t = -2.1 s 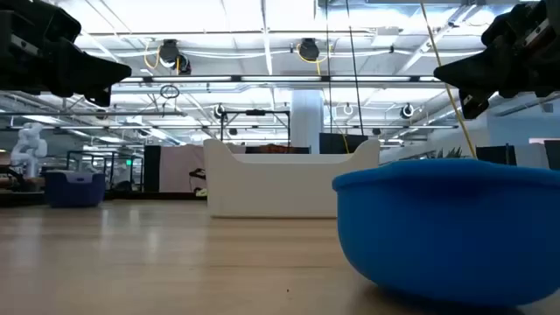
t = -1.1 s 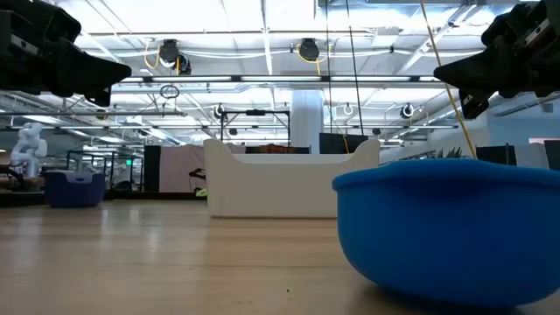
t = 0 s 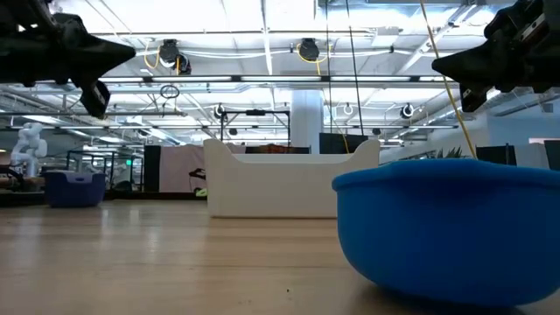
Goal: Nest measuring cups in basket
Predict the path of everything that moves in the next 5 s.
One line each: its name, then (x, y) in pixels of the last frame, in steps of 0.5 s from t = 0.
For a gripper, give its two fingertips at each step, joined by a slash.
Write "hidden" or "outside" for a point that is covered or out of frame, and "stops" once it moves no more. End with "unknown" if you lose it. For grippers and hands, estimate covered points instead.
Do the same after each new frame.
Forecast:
robot's left gripper: (136, 54)/(136, 52) (137, 29)/(136, 28) (147, 17)/(147, 16) (137, 30)/(137, 30) (134, 55)/(134, 54) (111, 57)/(109, 51) (48, 54)/(48, 46) outside outside outside outside
robot's right gripper: (435, 75)/(435, 75) (436, 80)/(436, 80) outside (391, 5)/(393, 6) (398, 73)/(396, 77) (391, 73)/(389, 76) (389, 69)/(386, 72) (389, 69)/(386, 72) (375, 53)/(372, 56) stops

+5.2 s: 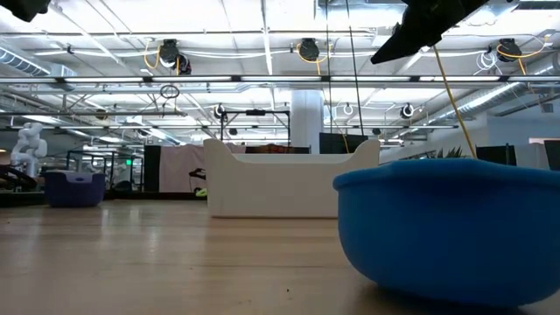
orange measuring cup: hidden hidden hidden hidden hidden hidden (66, 180) (72, 161) (79, 138) (80, 136) (82, 145)
robot's left gripper: outside outside outside outside outside outside (73, 182)/(73, 182) (63, 130)/(63, 130) (69, 126)/(69, 126) (59, 130)/(60, 130) (64, 140)/(65, 140)
robot's right gripper: (375, 57)/(373, 60) (377, 60)/(375, 63) (377, 60)/(374, 63) (377, 60)/(374, 63) (377, 60)/(374, 63) (375, 59)/(374, 61) (376, 59)/(374, 62) (377, 60)/(374, 62) (380, 64)/(377, 66) (389, 73)/(385, 74) (388, 72)/(384, 73)

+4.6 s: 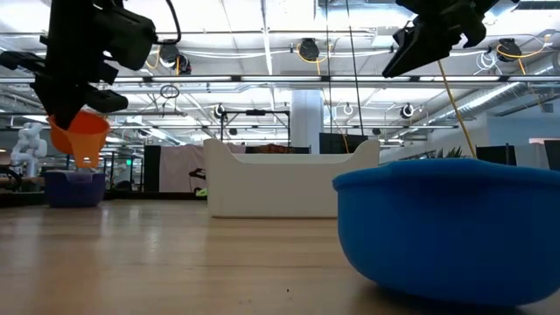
purple measuring cup: (75, 189) (75, 189) (69, 189) (62, 188) (61, 188) (61, 188) (57, 188) (84, 187) (94, 188) (101, 189) (102, 189)
orange measuring cup: (80, 136) (82, 147) (77, 156) (72, 166) (72, 170) (74, 171) (65, 184) (92, 181) (104, 183) (112, 184) (112, 185)
robot's left gripper: (58, 131)/(59, 131) (57, 144)/(58, 144) (50, 162)/(52, 163) (47, 160)/(58, 165) (60, 141)/(70, 147) (70, 156)/(78, 161) (51, 201)/(60, 205) (85, 208)/(90, 207) (89, 206)/(89, 205) (130, 172)/(130, 172) (150, 145)/(150, 145)
robot's right gripper: (389, 73)/(384, 73) (388, 72)/(384, 73) (389, 72)/(385, 73) (388, 72)/(384, 73) (385, 69)/(381, 70) (384, 68)/(380, 69) (381, 64)/(378, 66) (376, 58)/(373, 60) stops

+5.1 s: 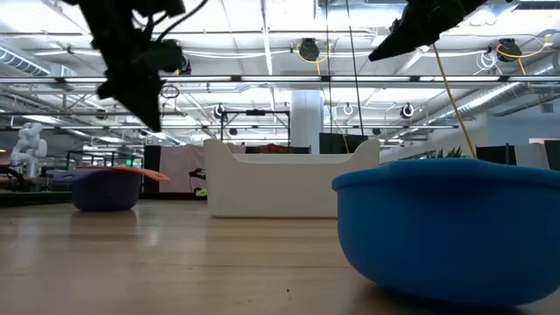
purple measuring cup: (102, 189) (102, 189) (102, 189) (95, 188) (95, 188) (95, 188) (96, 188) (98, 188) (100, 188) (107, 188) (115, 189)
robot's left gripper: (165, 131)/(165, 131) (180, 171)/(180, 171) (167, 179)/(168, 179) (160, 164)/(160, 164) (65, 121)/(66, 121) outside outside outside (37, 163)/(38, 163) (43, 175)/(45, 175) (57, 173)/(58, 173)
robot's right gripper: (373, 54)/(370, 56) (372, 50)/(370, 53) (371, 46)/(368, 50) stops

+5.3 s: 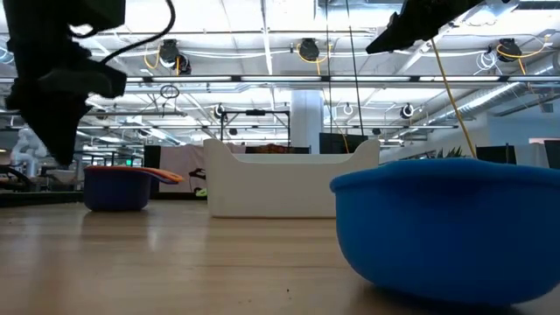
robot's left gripper: (71, 165)/(72, 165) (118, 130)/(118, 130) (120, 146)/(115, 147) (115, 164)/(106, 166) (111, 172)/(102, 174) (112, 172)/(102, 174) (113, 171)/(102, 174) (124, 161)/(113, 163) (155, 129)/(147, 128) (160, 126)/(154, 128) (215, 47)/(211, 44)
robot's right gripper: (370, 46)/(367, 49) (371, 46)/(368, 49) (373, 49)/(370, 53) (374, 58)/(372, 61) (422, 103)/(425, 104) (472, 132)/(475, 132) (538, 160)/(541, 160) (554, 158)/(556, 160) (556, 184)/(555, 183) (509, 173)/(509, 173) (381, 55)/(381, 55)

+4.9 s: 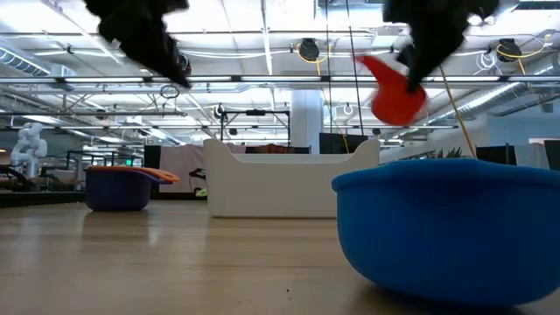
red measuring cup: (395, 94) (365, 68) (348, 54) (341, 47) (333, 40) (311, 22) (268, 37) (221, 61) (184, 93) (142, 118) (120, 140)
robot's left gripper: (198, 81)/(194, 81) outside outside outside outside outside outside (230, 11)/(230, 11) (202, 50)/(202, 50) (167, 81)/(167, 82) (152, 107)/(152, 108)
robot's right gripper: (404, 88)/(404, 88) (379, 57)/(379, 57) (362, 32)/(362, 32) (349, 26)/(349, 26) (349, 21)/(349, 21) (345, 18)/(334, 36) (345, 33)/(329, 54) (374, 95)/(365, 100) (404, 112)/(399, 108) (410, 79)/(409, 79) (412, 66)/(414, 69)

